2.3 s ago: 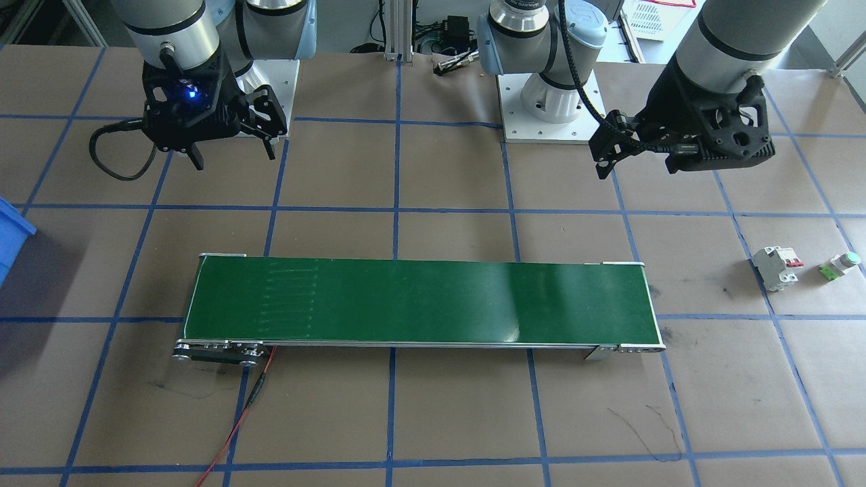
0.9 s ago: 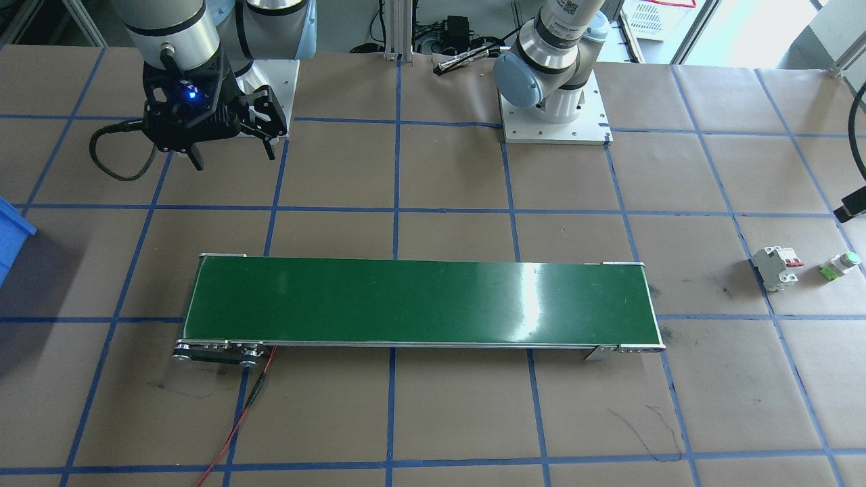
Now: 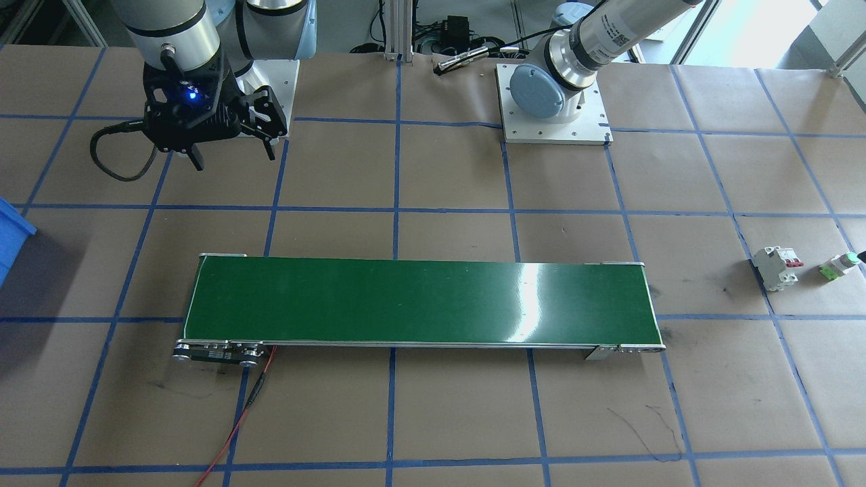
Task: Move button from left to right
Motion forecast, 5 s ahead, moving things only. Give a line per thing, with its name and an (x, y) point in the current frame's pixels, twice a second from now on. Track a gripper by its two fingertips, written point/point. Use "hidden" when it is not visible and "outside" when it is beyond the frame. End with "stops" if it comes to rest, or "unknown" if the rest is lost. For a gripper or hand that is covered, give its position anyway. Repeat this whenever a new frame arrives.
green push button with white body: (839, 266) (839, 266) (839, 266) (839, 266) (841, 265) (848, 262) (850, 244) (847, 215) (744, 223) (645, 238) (620, 265)
right gripper: (859, 258)/(865, 245) (850, 267)/(865, 254) (840, 276)/(865, 263) (833, 279)/(855, 265) (831, 276)/(844, 263) (839, 271)/(851, 259) (841, 252)/(852, 239) (840, 223)/(850, 210) (737, 235)/(746, 215) (639, 252)/(646, 228) (616, 278)/(622, 256)

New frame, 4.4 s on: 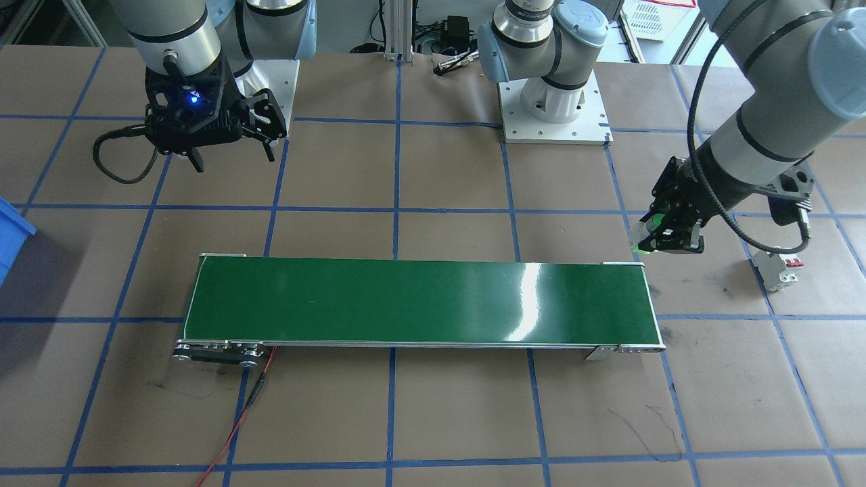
green push button with white body: (649, 233) (624, 260) (606, 282) (607, 289) (608, 296) (596, 300) (561, 300) (523, 300) (483, 300) (443, 299) (400, 299)
left gripper: (200, 172)/(272, 161) (200, 173)/(271, 162) (201, 174)/(271, 163) (203, 176)/(273, 164) (204, 178)/(275, 166) (207, 186)/(277, 173) (209, 205)/(279, 192) (216, 225)/(285, 211) (227, 248)/(296, 232) (239, 272)/(308, 253) (256, 289)/(320, 270)
right gripper: (643, 248)/(651, 223) (620, 274)/(626, 251) (604, 294)/(609, 272) (604, 301)/(609, 279) (605, 308)/(609, 285) (607, 312)/(613, 288) (612, 312)/(626, 284) (610, 290)/(636, 264) (595, 237)/(642, 220) (580, 184)/(648, 176) (574, 167)/(649, 162)

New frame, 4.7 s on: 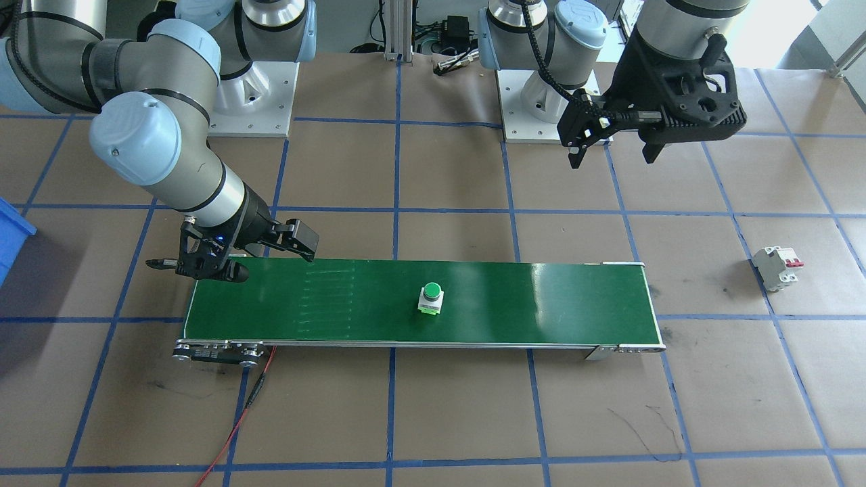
green push button with white body: (430, 299) (387, 298) (344, 298) (303, 298) (216, 286) (92, 263) hidden hidden hidden hidden hidden
left gripper: (242, 279)/(311, 260) (262, 294)/(325, 275) (281, 308)/(338, 291) (280, 316)/(322, 295) (202, 299)/(235, 279) (80, 269)/(111, 256) outside outside outside outside outside

